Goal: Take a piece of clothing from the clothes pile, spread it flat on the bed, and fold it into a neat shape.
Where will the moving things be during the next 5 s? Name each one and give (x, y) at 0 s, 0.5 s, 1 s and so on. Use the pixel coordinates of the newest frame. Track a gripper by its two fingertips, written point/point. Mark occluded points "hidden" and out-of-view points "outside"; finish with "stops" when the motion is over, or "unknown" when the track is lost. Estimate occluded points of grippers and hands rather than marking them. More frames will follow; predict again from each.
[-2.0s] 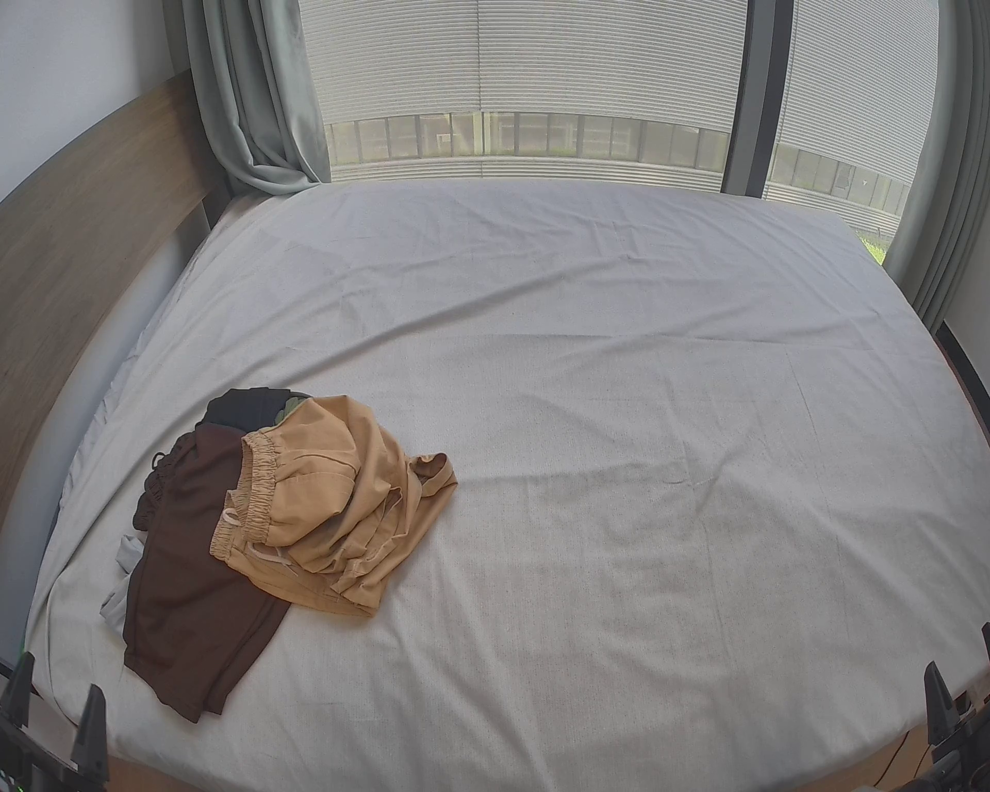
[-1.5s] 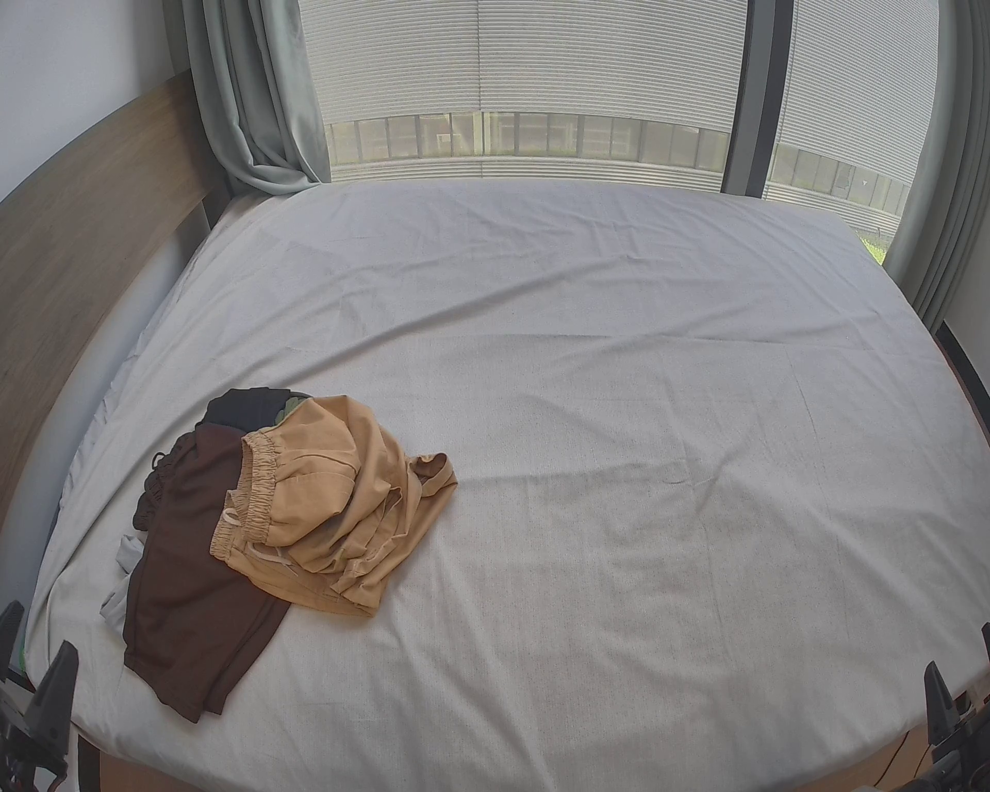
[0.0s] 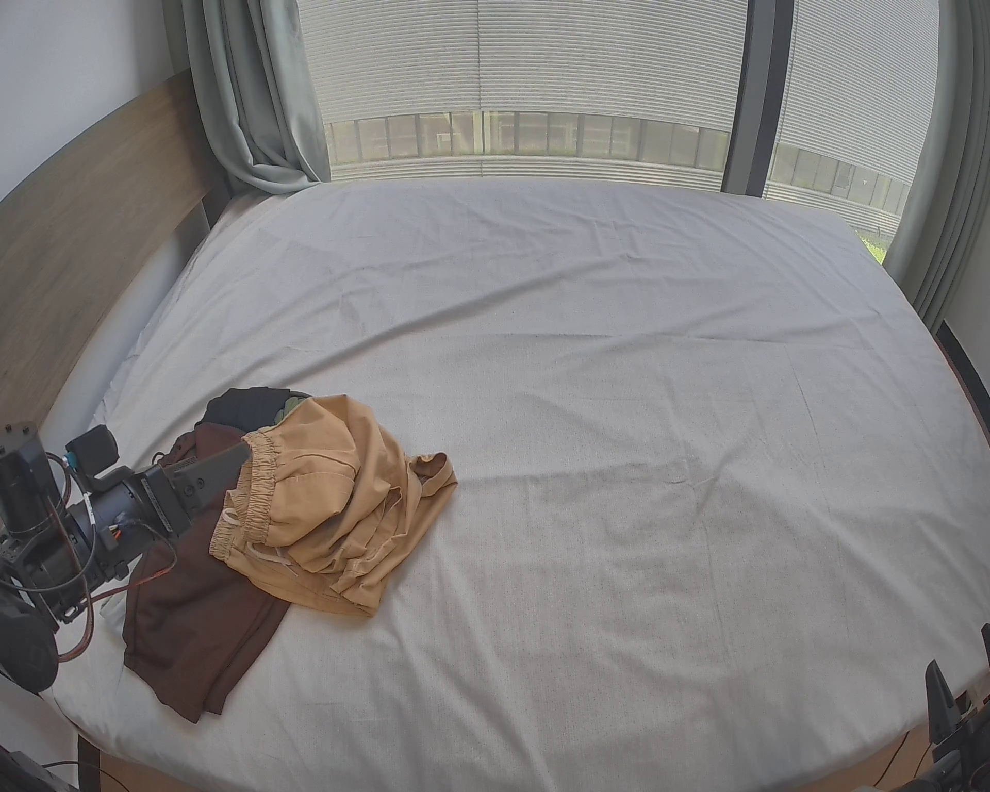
robot's left gripper: (196, 461)/(244, 448) (209, 446)/(251, 429) (228, 468)/(269, 450) (243, 479)/(283, 458) (257, 471)/(293, 447) (273, 477)/(309, 455) (280, 477)/(316, 455) (297, 471)/(299, 470) (299, 465)/(302, 464) (295, 413)/(297, 410) (289, 367)/(290, 363)

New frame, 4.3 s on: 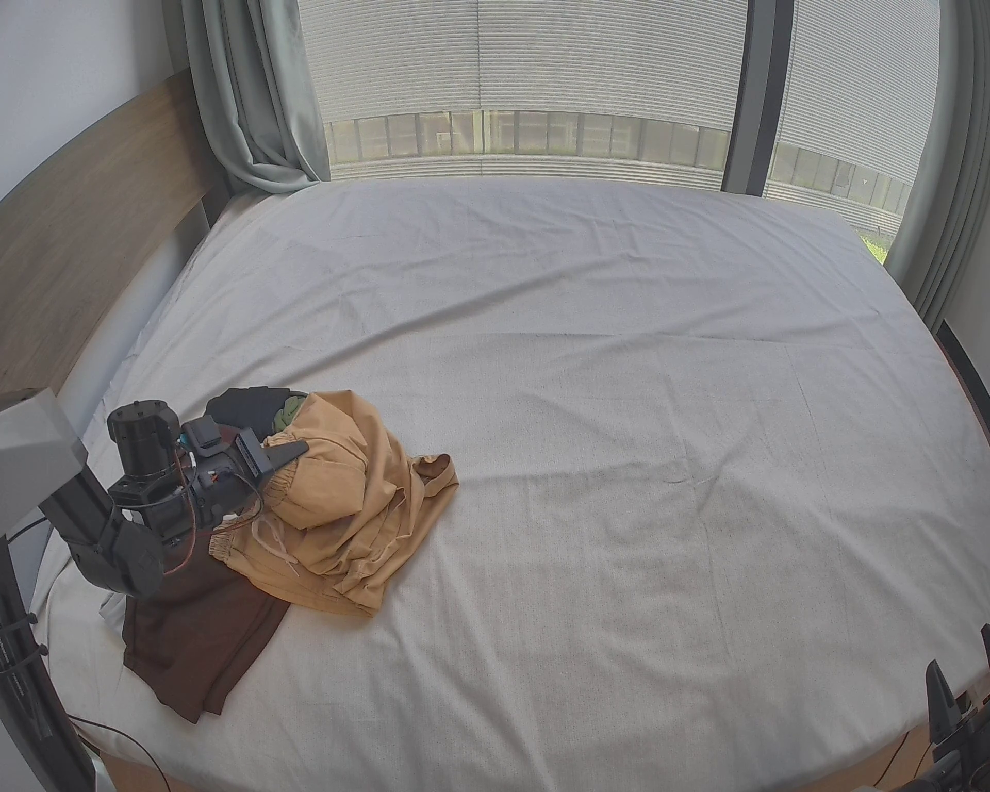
tan drawstring shorts: (331, 501) (336, 495) (345, 491) (355, 485) (363, 472) (373, 459) (413, 439) (475, 442) (565, 469) (611, 507) (655, 504)
robot's left gripper: (301, 439)/(302, 437) (291, 375)/(292, 372) (290, 348)/(290, 344) (308, 323)/(307, 318) (303, 282)/(302, 277) (315, 257)/(313, 251) (358, 200)/(355, 193) (477, 207)/(475, 199) (591, 214)/(590, 206) (699, 285)/(699, 277) (785, 229)/(784, 220)

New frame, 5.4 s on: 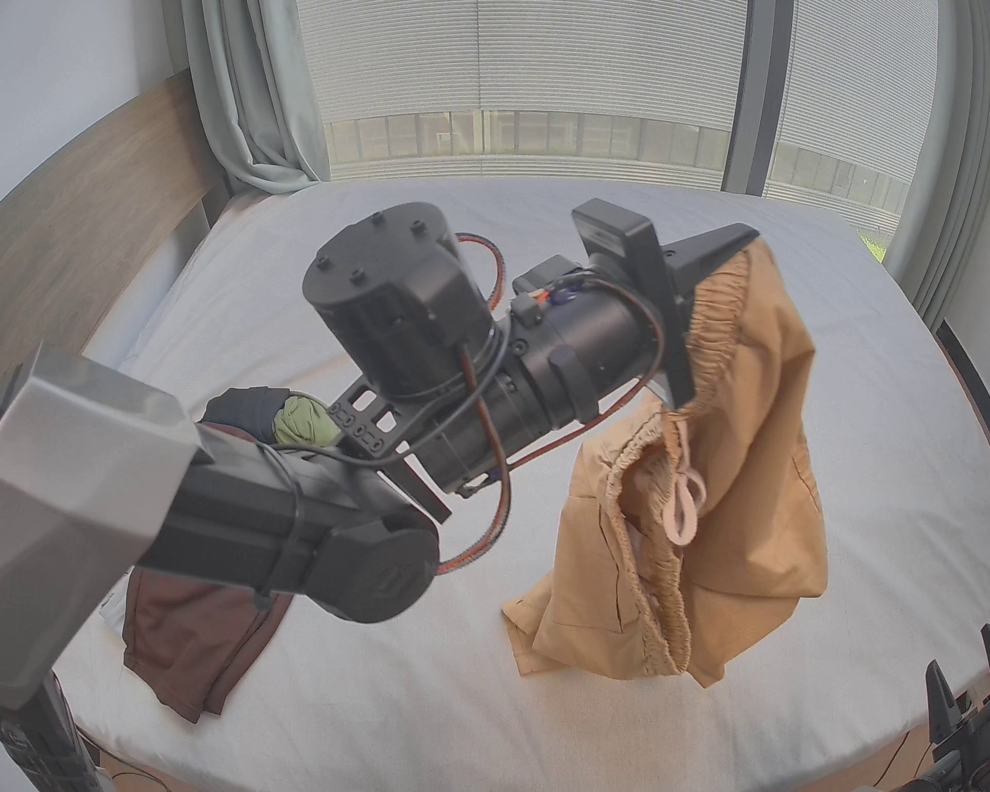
tan drawstring shorts: (690, 501) (591, 514) (539, 527) (512, 534) (499, 539) (495, 545) (493, 546) stops
robot's left gripper: (728, 234)/(726, 226) (581, 339)/(581, 332) (447, 417)/(448, 414) (366, 458)/(368, 456) (342, 493)/(344, 492) (334, 518)/(337, 518) (335, 522)/(338, 521) (334, 518)/(337, 517) (332, 511)/(335, 510) (321, 497)/(323, 496) (317, 491)/(320, 490)
robot's right gripper: (937, 657)/(987, 624) (937, 657)/(987, 624) (937, 657)/(987, 624) (937, 657)/(987, 624) (937, 657)/(987, 624) (936, 658)/(987, 624) (937, 656)/(988, 622) (951, 645)/outside outside (880, 458)/(901, 446) (801, 464)/(831, 461)

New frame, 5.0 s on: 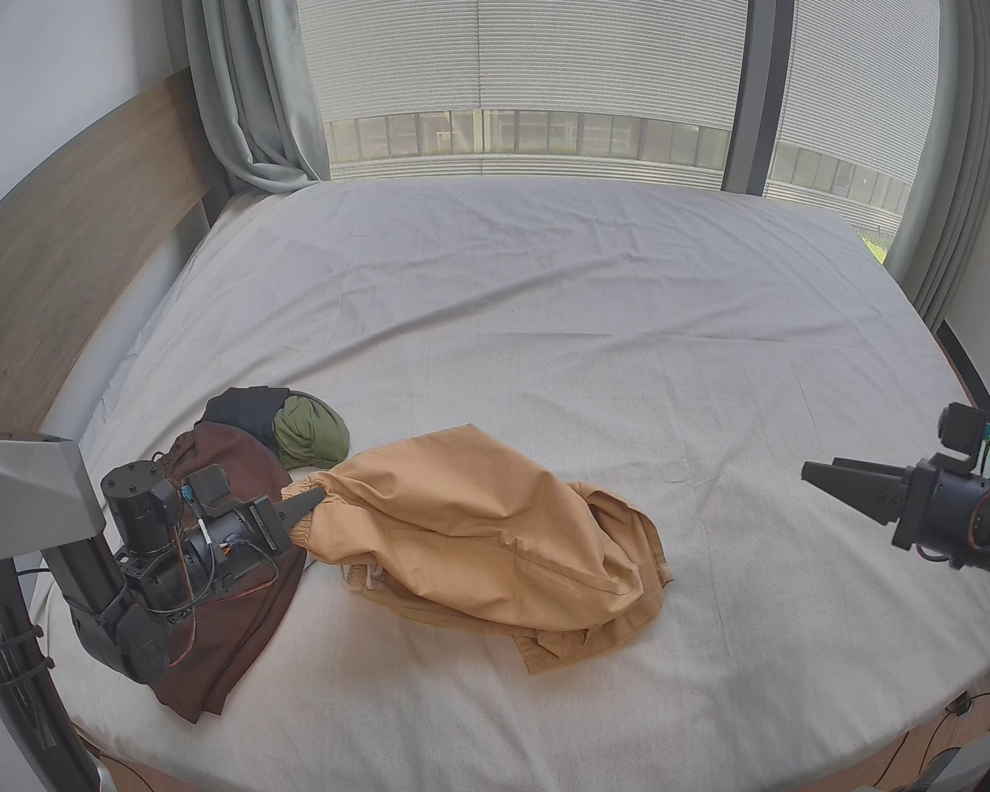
robot's right gripper: (801, 464)/(831, 461) (710, 495)/(748, 495) (653, 540)/(688, 546) (621, 583)/(659, 590) (611, 591)/(642, 600) (633, 581)/(635, 581) (691, 499)/(692, 500) (660, 561)/(661, 561) (626, 608)/(661, 604) (622, 579)/(659, 579) (601, 575)/(638, 572)

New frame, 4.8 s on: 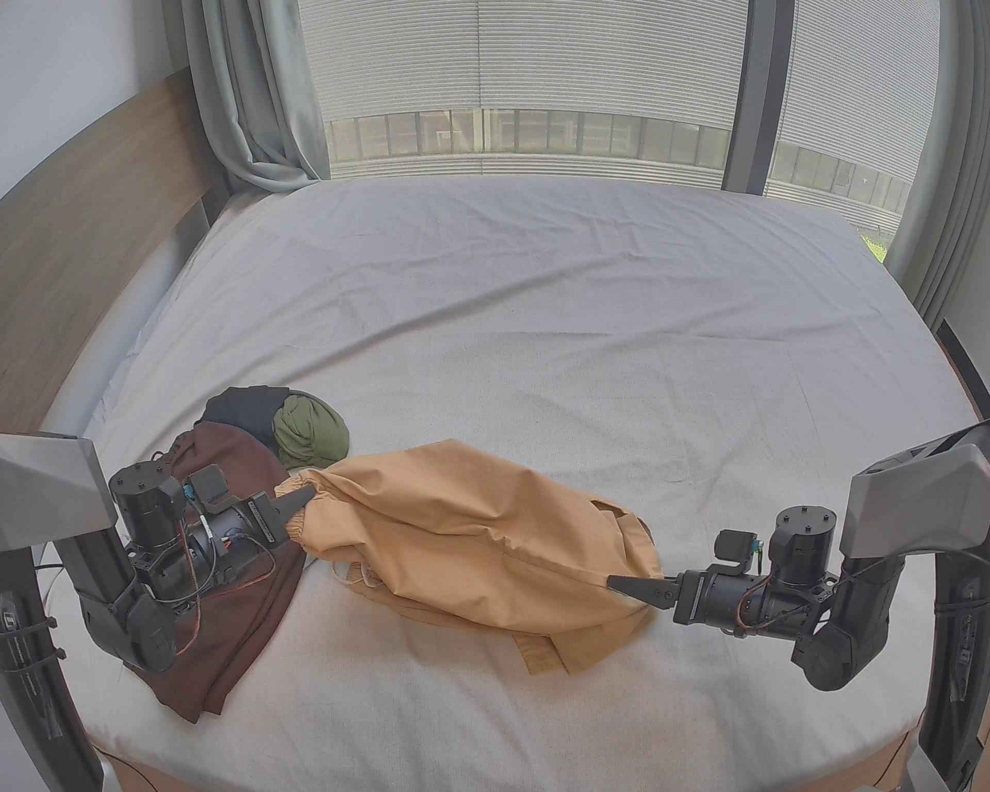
tan drawstring shorts: (478, 549) (478, 550) (478, 551) (478, 552) (478, 552) (481, 550) (489, 544) (500, 536) (510, 523) (517, 509) (524, 503)
robot's left gripper: (307, 488)/(309, 487) (307, 488)/(310, 487) (308, 487)/(310, 486) (308, 487)/(310, 486) (308, 487)/(310, 486) (307, 483)/(310, 482) (310, 467)/(312, 467) (310, 444)/(312, 443) (307, 431)/(309, 430) (300, 420)/(303, 419) (297, 416)/(300, 415)
robot's right gripper: (610, 576)/(647, 575) (606, 591)/(637, 582) (601, 603)/(626, 594) (572, 606)/(599, 596) (587, 599)/(590, 599) (625, 575)/(626, 575) (666, 542)/(667, 541) (698, 496)/(700, 496) (723, 458)/(725, 458) (742, 428)/(742, 428) (762, 400)/(763, 401)

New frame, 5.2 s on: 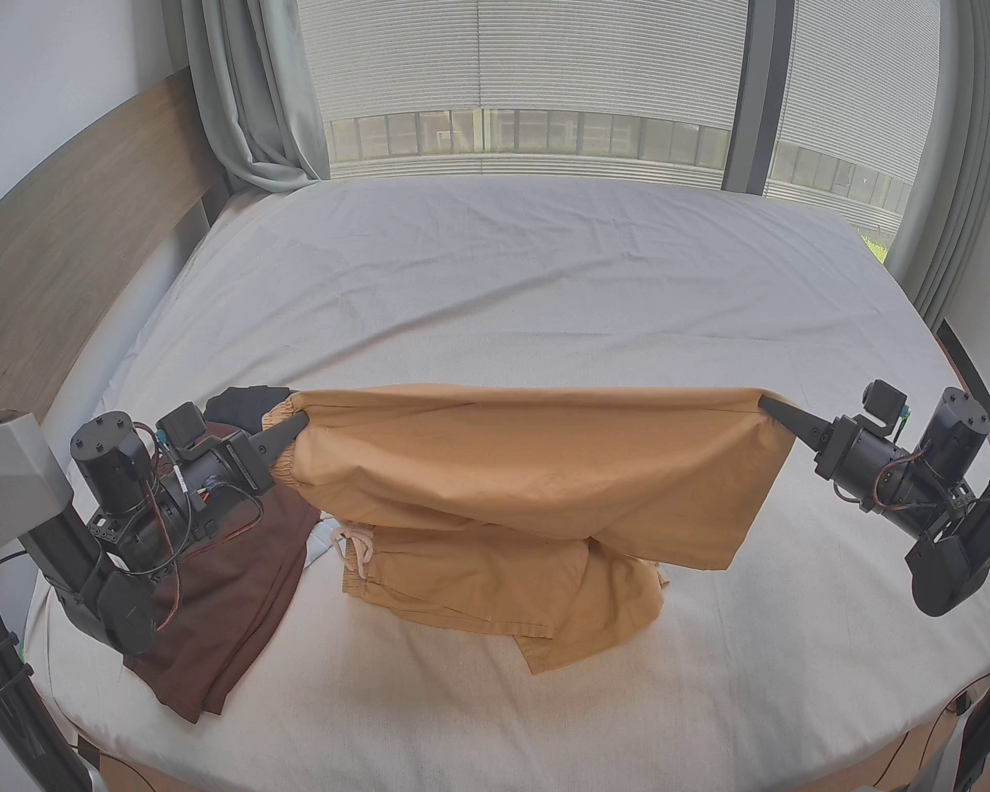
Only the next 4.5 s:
tan drawstring shorts: (527, 501) (529, 497) (514, 483) (506, 480) (506, 483) (507, 485) (504, 489) (496, 500) (488, 510) (486, 513)
robot's left gripper: (297, 416)/(300, 415) (296, 406)/(298, 405) (279, 368)/(281, 367) (301, 362)/(303, 361) (324, 363)/(326, 361) (329, 352)/(331, 350) (335, 362)/(337, 360) (328, 359)/(339, 351) (322, 387)/(355, 356) (310, 449)/(348, 417)
robot's right gripper: (768, 395)/(769, 395) (771, 382)/(772, 382) (755, 339)/(756, 340) (720, 348)/(721, 348) (706, 358)/(707, 359) (696, 354)/(697, 355) (691, 361)/(693, 361) (683, 341)/(701, 349) (671, 353)/(701, 365) (662, 394)/(694, 401)

